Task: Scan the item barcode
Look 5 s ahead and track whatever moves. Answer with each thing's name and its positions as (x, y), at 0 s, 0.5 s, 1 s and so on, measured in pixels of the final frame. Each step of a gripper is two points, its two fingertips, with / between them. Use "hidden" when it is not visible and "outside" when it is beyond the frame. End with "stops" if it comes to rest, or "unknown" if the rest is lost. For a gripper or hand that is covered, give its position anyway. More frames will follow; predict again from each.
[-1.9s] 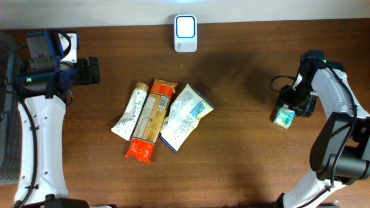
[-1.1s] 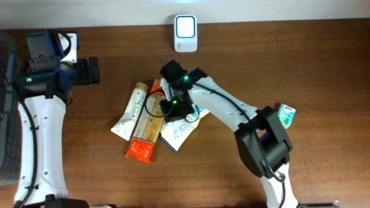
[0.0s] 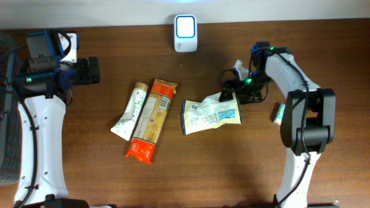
pale yellow snack bag: (212, 114) (203, 115) (207, 98) (216, 63) (208, 33) (204, 17) (202, 13) (198, 14) (195, 27) (229, 69) (275, 102)
robot's right gripper: (219, 101)/(239, 102) (211, 108)/(211, 108) (213, 75)/(213, 75) (226, 41)/(226, 41) (198, 17)/(198, 17) (190, 15)/(190, 15) (191, 9)/(191, 9) (189, 15)/(189, 14) (185, 5)/(185, 5) (252, 70)/(252, 70) (295, 91)/(315, 104)

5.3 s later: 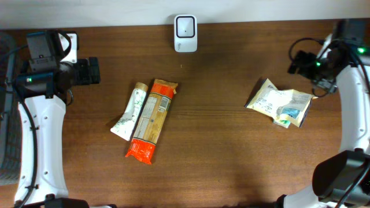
orange spaghetti packet: (152, 121) (152, 121) (152, 121) (152, 121) (164, 118) (171, 110) (171, 110) (170, 110) (175, 109) (177, 110) (178, 108)
robot's right gripper: (289, 68)/(316, 81) (181, 96)/(198, 98) (153, 111)/(163, 110) (133, 131)/(141, 129) (153, 134)/(164, 133) (175, 111)/(189, 107) (171, 118)/(186, 117) (176, 119)/(177, 119) (191, 113)/(191, 112) (177, 122)/(196, 111) (184, 121)/(185, 120)

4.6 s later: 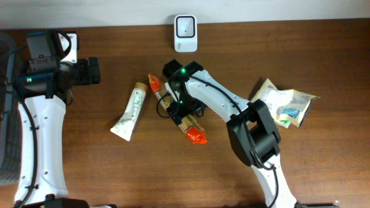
orange spaghetti packet: (177, 110) (181, 100) (195, 65) (206, 47) (213, 26) (205, 22) (206, 25) (207, 28) (203, 39) (202, 66) (250, 96)
robot's right gripper: (177, 124)/(194, 113) (183, 120)/(185, 119) (197, 79)/(198, 79) (201, 68)/(202, 68) (212, 34)/(215, 33) (217, 30)/(218, 29) (214, 38)/(215, 37) (219, 33)/(220, 32) (209, 36)/(210, 34) (206, 83)/(208, 82) (249, 109)/(251, 109)

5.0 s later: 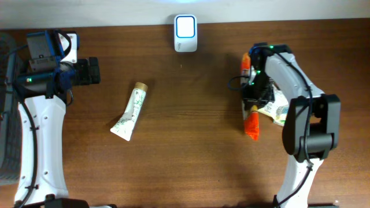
white tube with gold cap: (131, 112) (131, 112) (131, 112) (131, 112) (139, 111) (159, 109) (165, 107) (167, 105) (167, 105) (165, 106) (163, 106)
robot's right gripper: (249, 109)/(251, 109) (259, 84)/(274, 87) (165, 76)/(176, 76) (133, 108)/(144, 107) (130, 108)/(140, 107) (151, 114)/(161, 114) (169, 104)/(184, 95) (169, 126)/(180, 104) (183, 109)/(184, 107) (170, 107)/(171, 106) (166, 115)/(171, 114)

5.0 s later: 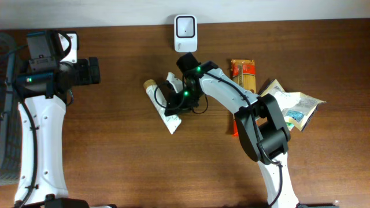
white tube with gold cap: (163, 106) (169, 106) (168, 105) (180, 76) (198, 53) (202, 30) (194, 29) (198, 32) (200, 40) (217, 81) (235, 105)
robot's right gripper: (166, 115)/(171, 114) (161, 106)/(174, 101) (168, 104)/(168, 104) (183, 65)/(183, 65) (193, 53)/(193, 53) (191, 24)/(191, 24) (199, 28)/(199, 28) (197, 31)/(198, 31) (200, 42)/(200, 41) (215, 78)/(215, 77) (241, 105)/(241, 105)

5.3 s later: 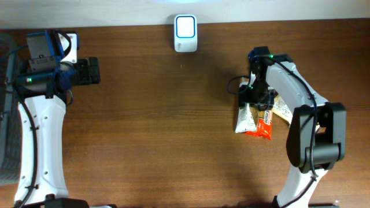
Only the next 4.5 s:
robot's left gripper: (61, 68)/(95, 67) (61, 68)/(95, 67) (61, 68)/(95, 67) (61, 68)/(95, 67) (61, 68)/(95, 67) (61, 68)/(95, 67) (61, 68)/(95, 67) (90, 86)/(123, 90) (107, 104)/(139, 110) (91, 129)/(124, 129)
robot's right gripper: (241, 107)/(258, 109) (257, 98)/(293, 95) (282, 106)/(323, 105) (266, 118)/(299, 115) (256, 127)/(285, 123) (252, 129)/(281, 122) stops

